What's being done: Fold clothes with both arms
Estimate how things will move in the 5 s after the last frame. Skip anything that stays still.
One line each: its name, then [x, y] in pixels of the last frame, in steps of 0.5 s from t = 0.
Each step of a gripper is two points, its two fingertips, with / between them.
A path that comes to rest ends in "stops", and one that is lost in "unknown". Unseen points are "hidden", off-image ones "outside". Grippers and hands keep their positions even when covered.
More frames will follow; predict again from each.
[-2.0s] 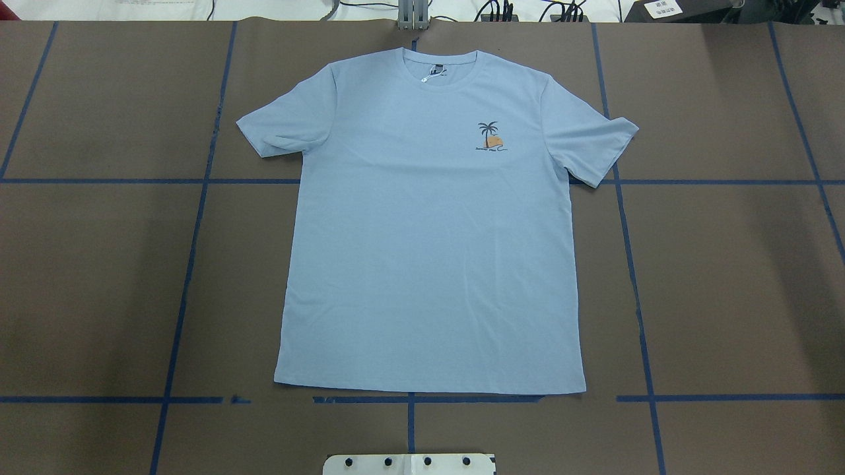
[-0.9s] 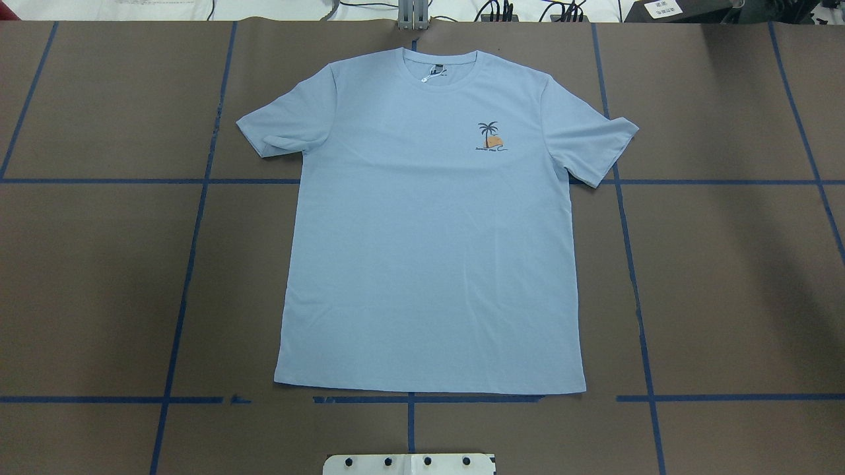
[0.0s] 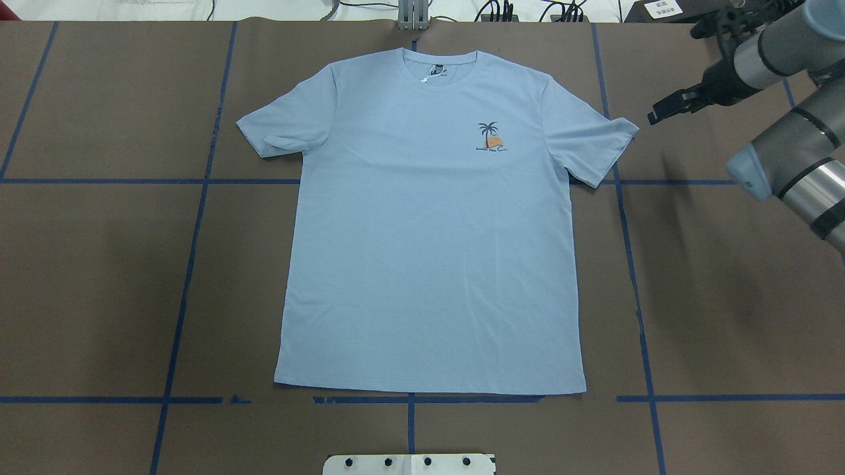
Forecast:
robot's right gripper: [651, 119]/[688, 108] [615, 124]/[652, 112] [612, 133]/[646, 123] [610, 134]/[638, 126] [616, 131]/[623, 129] [612, 130]/[613, 130] [552, 130]/[553, 130] [467, 115]/[468, 115] [457, 107]/[484, 104] [485, 86]/[528, 82] [502, 76]/[542, 70]

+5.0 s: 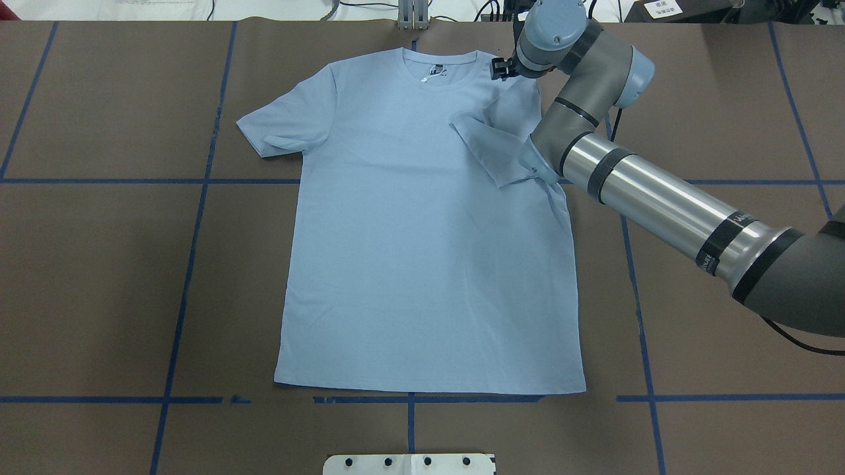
robot's left gripper: outside outside outside outside outside/[35, 81] [153, 94]/[202, 93] [218, 96]/[259, 90] [235, 108]/[272, 104] [242, 105]/[272, 102] [251, 110]/[272, 108] [259, 110]/[277, 109]
robot's right gripper: [503, 76]/[542, 70] [524, 74]/[536, 71] [555, 66]/[557, 65] [553, 64]/[563, 61] [546, 46]/[588, 35] [585, 58]/[633, 50] [593, 73]/[646, 66] [586, 82]/[638, 75] [586, 83]/[638, 76] stops

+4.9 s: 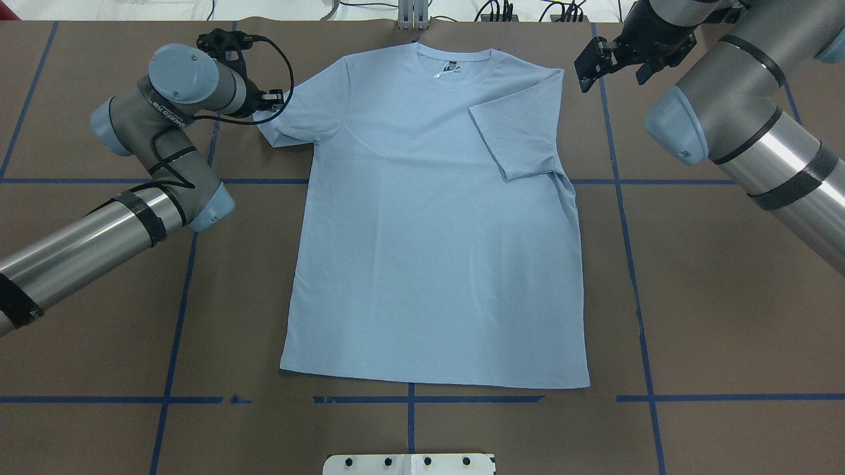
robot's left gripper: [256, 110]/[276, 109] [271, 111]/[272, 111] [286, 102]/[287, 102] [375, 101]/[376, 100] [394, 101]/[395, 101] [396, 96]/[397, 96] [399, 91]/[400, 91] [411, 95]/[412, 95] [423, 106]/[423, 106] [421, 109]/[431, 105] [394, 113]/[435, 100]

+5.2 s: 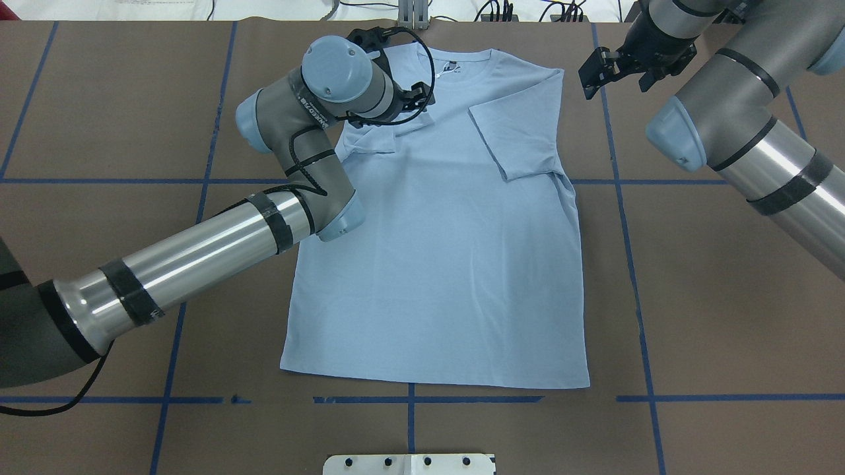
robot's left gripper: [382, 120]/[424, 107] [372, 140]/[413, 128] [378, 140]/[415, 131] [374, 139]/[403, 134] [384, 147]/[402, 144] [383, 149]/[396, 147] [388, 147]/[390, 147] [389, 145]/[390, 145] [391, 142]/[392, 142] [384, 141]/[397, 140] [382, 141]/[398, 139]

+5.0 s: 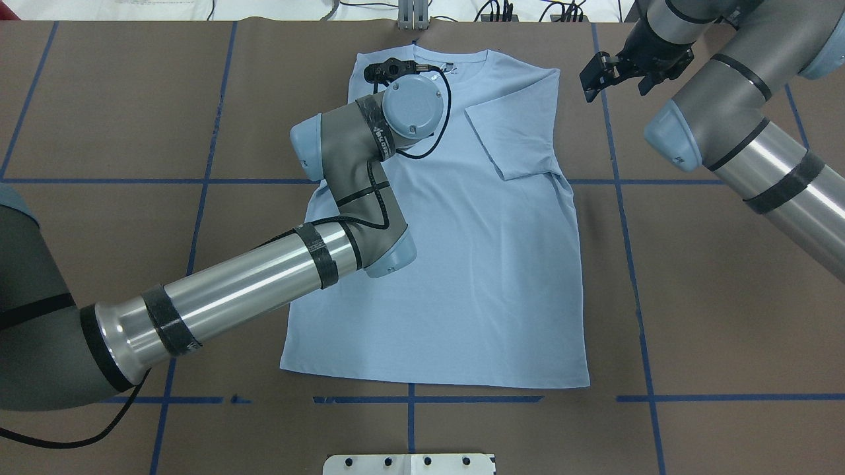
robot's left gripper: [382, 141]/[398, 139] [389, 139]/[390, 139] [391, 138]/[391, 138] [388, 139]/[388, 139] [384, 143]/[385, 143] [384, 158]/[385, 158] [383, 164]/[383, 164] [369, 164]/[380, 166] [321, 154]/[369, 167] [256, 182]/[307, 196] [219, 213]/[271, 225]
robot's right gripper: [589, 98]/[638, 91] [589, 98]/[638, 91] [589, 98]/[638, 91] [590, 97]/[639, 91] [590, 97]/[639, 91] [590, 97]/[639, 91] [589, 97]/[638, 91] [589, 97]/[638, 91] [588, 99]/[637, 94] [578, 146]/[627, 148] [562, 263]/[613, 268]

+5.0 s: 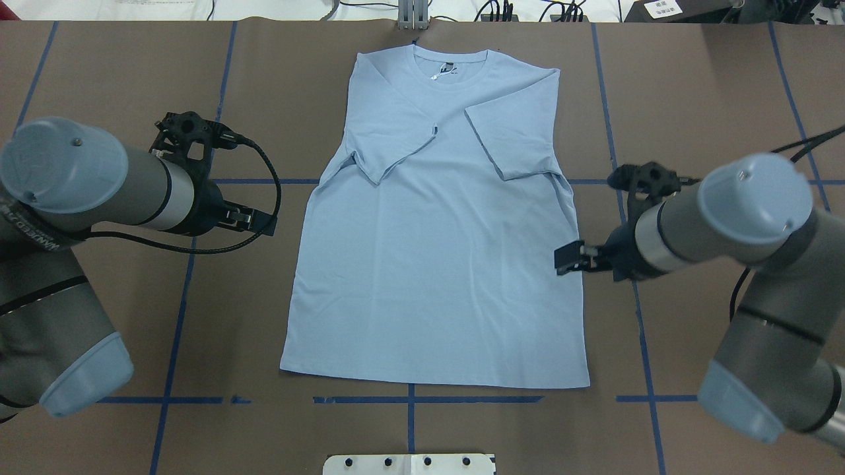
robot's left gripper: [218, 214]/[271, 226] [220, 223]/[273, 231] [221, 225]/[274, 233] [224, 227]/[276, 235] [224, 226]/[277, 235] [225, 227]/[277, 235] [236, 249]/[287, 255] [274, 344]/[326, 335] [270, 360]/[320, 350] [271, 362]/[317, 353] [274, 362]/[313, 355]
robot's right gripper: [560, 269]/[611, 274] [532, 371]/[585, 373] [544, 382]/[596, 384] [556, 384]/[605, 385] [563, 383]/[595, 384] [578, 382]/[579, 382] [578, 378]/[579, 378] [572, 372]/[573, 372] [568, 370]/[569, 370] stops

